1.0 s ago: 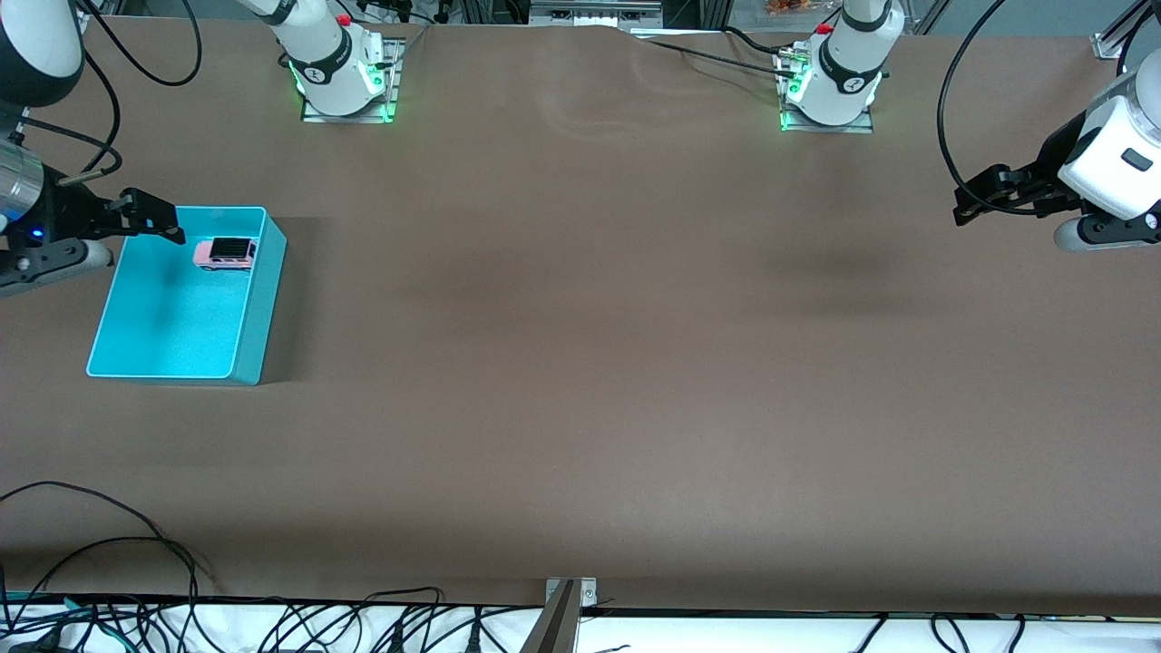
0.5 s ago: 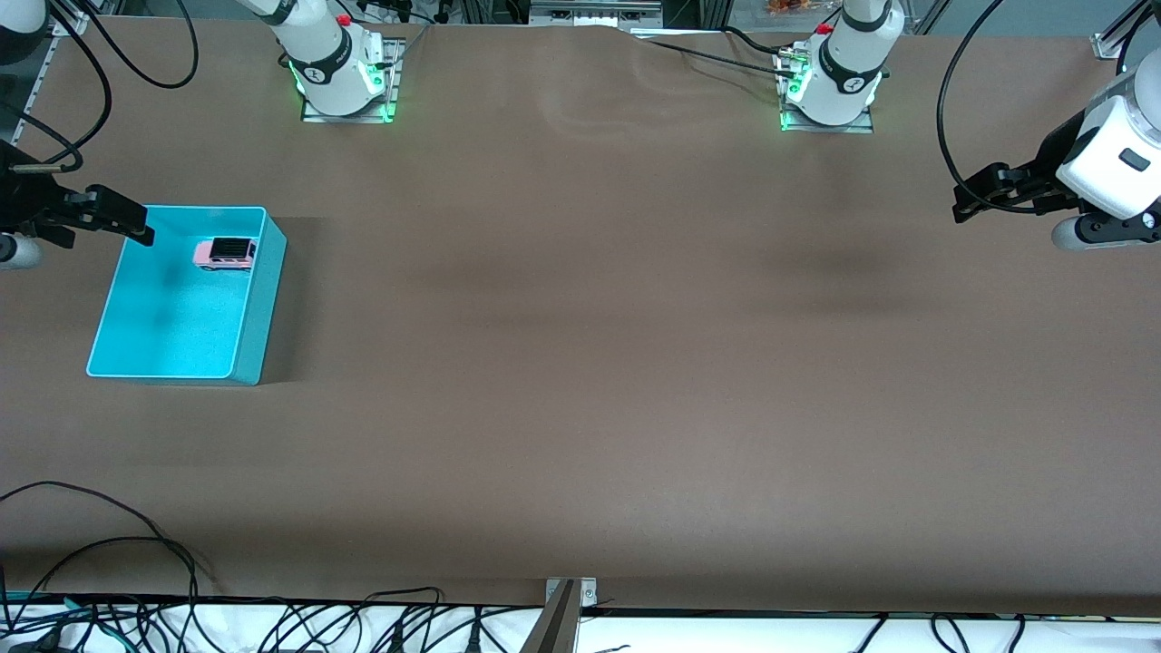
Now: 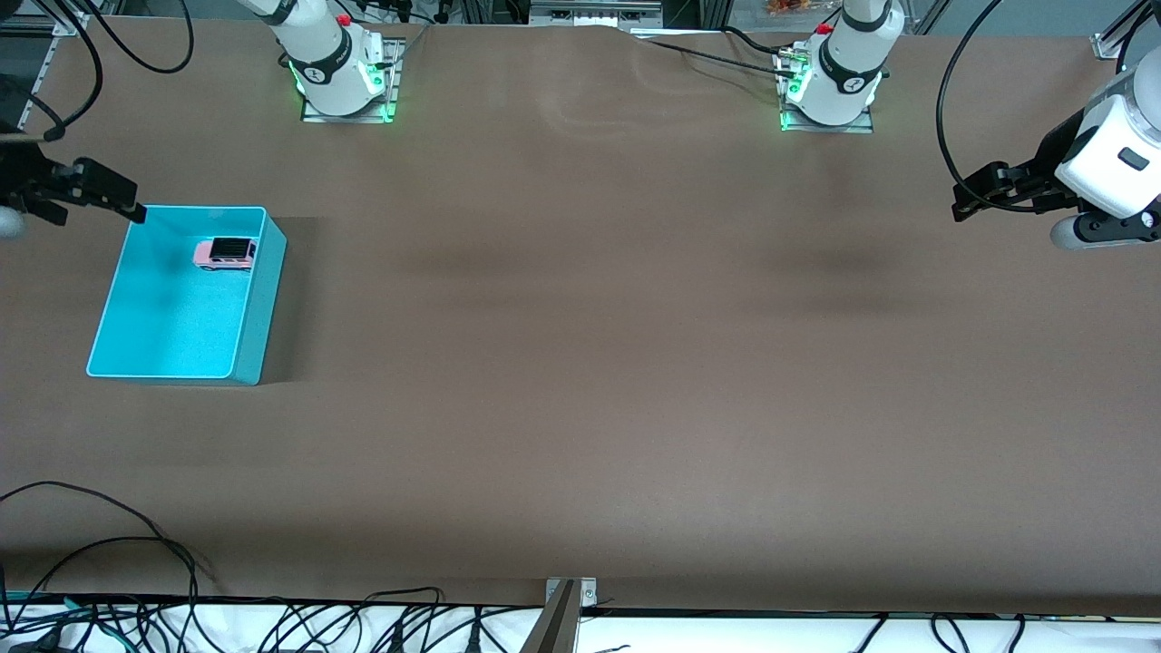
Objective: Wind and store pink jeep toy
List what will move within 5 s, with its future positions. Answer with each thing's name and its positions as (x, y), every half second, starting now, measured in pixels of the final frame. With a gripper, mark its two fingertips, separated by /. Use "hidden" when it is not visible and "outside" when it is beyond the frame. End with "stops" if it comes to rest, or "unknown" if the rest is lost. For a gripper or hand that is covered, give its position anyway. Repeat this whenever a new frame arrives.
robot's left gripper: (959, 211)/(1032, 205) (960, 208)/(1033, 201) (960, 207)/(1033, 201) (985, 205)/(1060, 197) (982, 205)/(1058, 197) (966, 202)/(1041, 197) stops

